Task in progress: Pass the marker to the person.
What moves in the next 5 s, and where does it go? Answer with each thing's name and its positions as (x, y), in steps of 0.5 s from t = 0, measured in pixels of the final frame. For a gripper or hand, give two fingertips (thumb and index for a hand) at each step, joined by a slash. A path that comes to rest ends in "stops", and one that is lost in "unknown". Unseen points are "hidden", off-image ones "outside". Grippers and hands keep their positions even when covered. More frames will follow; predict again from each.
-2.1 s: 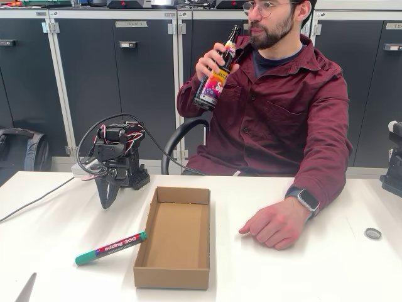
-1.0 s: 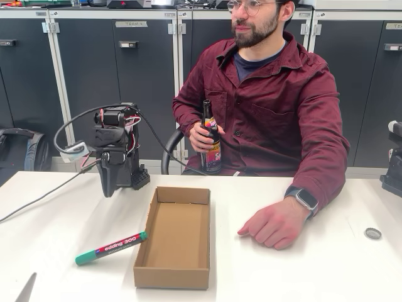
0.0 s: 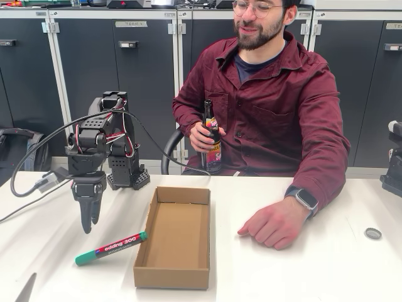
green-capped marker: (111, 248) (111, 248) (111, 248) (111, 248) (111, 248) (111, 248) (111, 250) (106, 214) (108, 161) (152, 138) (220, 134)
hand on the right: (238, 233)/(251, 235) (238, 232)/(252, 234) (247, 93)/(238, 106) (271, 78)/(251, 89) (283, 95)/(234, 105) (292, 94)/(242, 101) (294, 96)/(248, 115) (295, 99)/(243, 114) (271, 125)/(216, 139) (257, 141)/(201, 152) (261, 139)/(204, 146)
gripper: (94, 227)/(87, 235) (101, 233)/(94, 240) (107, 243)/(101, 253) (107, 248)/(102, 258) (107, 251)/(102, 262) (107, 254)/(102, 263) (107, 257)/(105, 260) (103, 227)/(103, 228) (95, 164)/(99, 160) (165, 132)/(170, 126) (231, 141)/(236, 135)

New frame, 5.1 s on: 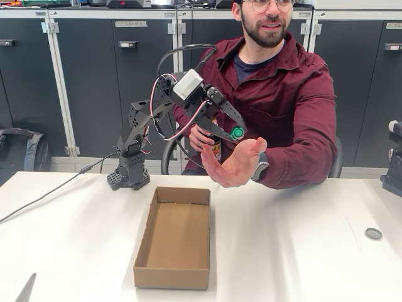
green-capped marker: (234, 133) (246, 140) (246, 156) (249, 165) (274, 147) (300, 129) (281, 82) (272, 61) (277, 63) (284, 66) (297, 84)
hand on the right: (262, 138)/(205, 145) (266, 144)/(223, 141) (260, 142)/(227, 143) (256, 143)/(236, 147) (277, 131)/(261, 140) (297, 119)/(286, 132) (283, 66)/(271, 83) (279, 42)/(263, 59) (287, 43)/(268, 60) (293, 48)/(274, 63) (302, 68)/(282, 80)
gripper: (239, 141)/(244, 135) (249, 146)/(254, 141) (249, 164)/(254, 159) (249, 174)/(257, 167) (238, 155)/(257, 135) (194, 176)/(214, 160) (191, 177)/(211, 161) (190, 178)/(211, 163) (187, 179)/(208, 163) (188, 178)/(210, 161) (190, 177)/(211, 161)

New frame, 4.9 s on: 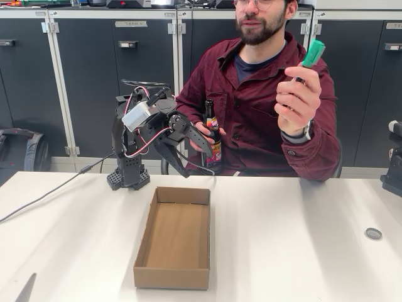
green-capped marker: (300, 77) (280, 124) (241, 161) (200, 164) (228, 157) (309, 89) (302, 83) (299, 78) (290, 99) (243, 179) (207, 177)
hand on the right: (301, 64)/(286, 71) (288, 106)/(270, 126) (247, 154)/(244, 168) (213, 163)/(213, 168) (231, 156)/(238, 162) (299, 97)/(308, 94) (295, 93)/(303, 86) (293, 88)/(301, 80) (285, 105)/(290, 100) (242, 172)/(237, 181) (213, 172)/(204, 185)
gripper: (190, 177)/(211, 161) (190, 177)/(211, 162) (189, 178)/(210, 162) (189, 178)/(210, 163) (189, 178)/(210, 163) (189, 179)/(210, 164) (189, 179)/(209, 164) (189, 179)/(209, 164) (187, 180)/(207, 165) (185, 180)/(205, 166) (183, 182)/(204, 168)

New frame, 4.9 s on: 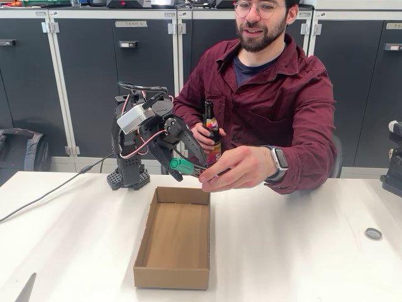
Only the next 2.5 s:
green-capped marker: (202, 172) (251, 145) (298, 77) (276, 92) (241, 146) (213, 189)
hand on the right: (210, 169)/(200, 180) (247, 138)/(245, 154) (284, 72)/(288, 86) (268, 84)/(267, 100) (245, 139)/(235, 155) (226, 183)/(209, 199)
gripper: (183, 182)/(204, 168) (183, 182)/(204, 168) (183, 182)/(204, 168) (186, 177)/(186, 177) (182, 179)/(209, 158) (183, 178)/(184, 178)

